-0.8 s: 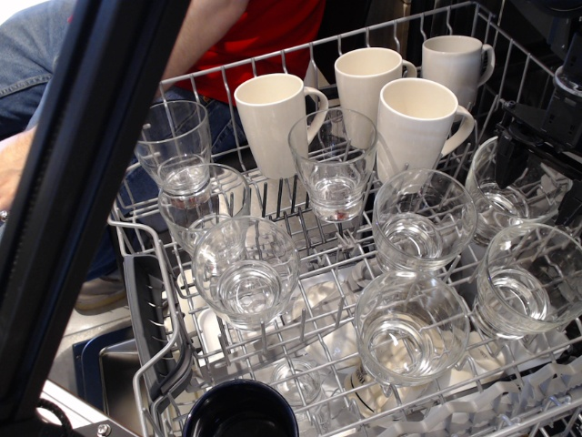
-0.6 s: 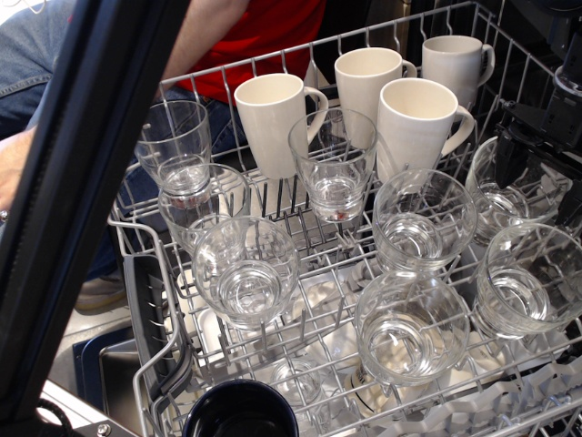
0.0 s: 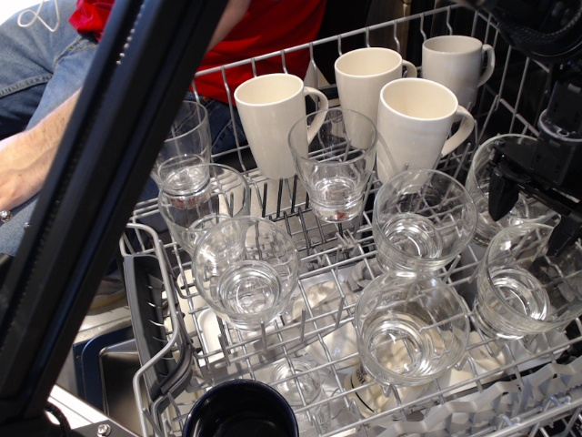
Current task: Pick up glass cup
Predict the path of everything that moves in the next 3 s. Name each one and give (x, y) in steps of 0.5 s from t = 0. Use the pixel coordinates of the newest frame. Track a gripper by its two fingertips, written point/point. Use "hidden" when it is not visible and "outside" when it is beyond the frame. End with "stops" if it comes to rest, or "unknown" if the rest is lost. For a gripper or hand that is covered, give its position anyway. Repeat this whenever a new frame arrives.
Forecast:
clear glass cup: (424, 223) (424, 223) (424, 223) (423, 223) (421, 223) (419, 222) (394, 229)
black robot gripper: (495, 219)/(551, 255) (486, 226)/(540, 261) (481, 239)/(534, 273) (482, 249)/(530, 280) (485, 249)/(516, 270) (486, 249)/(501, 258) (472, 252)/(486, 259)

